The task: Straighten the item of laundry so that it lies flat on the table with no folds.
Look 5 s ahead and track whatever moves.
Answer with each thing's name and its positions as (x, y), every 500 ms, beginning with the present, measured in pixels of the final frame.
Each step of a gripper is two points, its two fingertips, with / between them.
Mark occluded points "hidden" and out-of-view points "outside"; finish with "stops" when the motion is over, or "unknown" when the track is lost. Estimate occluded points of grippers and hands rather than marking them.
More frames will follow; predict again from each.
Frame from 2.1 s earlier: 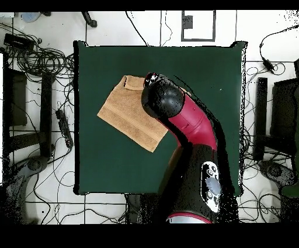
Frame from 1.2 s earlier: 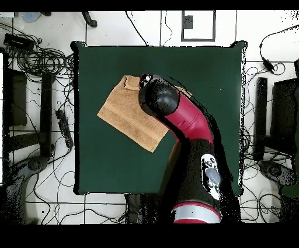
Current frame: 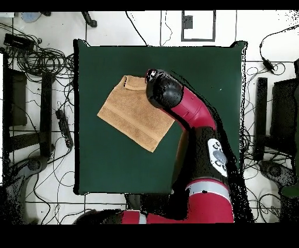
gripper: (163, 75)/(163, 75) (170, 81)/(170, 81) (162, 86)/(162, 86) (155, 85)/(155, 85) (157, 88)/(157, 88) (165, 88)/(165, 88) (173, 95)/(173, 95) (178, 101)/(178, 101) (177, 104)/(177, 104) (175, 102)/(175, 102) (175, 101)/(175, 101)

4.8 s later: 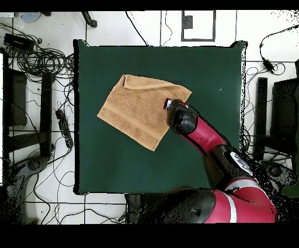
gripper: (175, 101)/(175, 101) (175, 101)/(175, 101) (171, 102)/(171, 102) (157, 102)/(157, 102) (156, 103)/(156, 103) (154, 105)/(154, 105) (153, 104)/(153, 104) (148, 100)/(148, 100) (138, 98)/(138, 98) (137, 99)/(137, 99) (139, 92)/(139, 92)

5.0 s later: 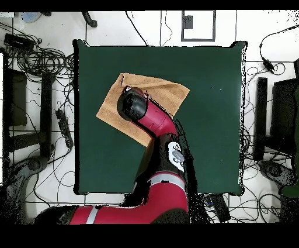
tan towel: (142, 107) (142, 107) (142, 106) (142, 105) (142, 105) (142, 104) (142, 102) stops
gripper: (139, 91)/(139, 91) (145, 91)/(145, 91) (145, 89)/(145, 89) (137, 83)/(145, 87) (137, 83)/(145, 87) (138, 81)/(146, 85) (146, 70)/(154, 74) (164, 60)/(172, 64) (170, 57)/(179, 62) (173, 58)/(182, 62) (178, 64)/(178, 64)

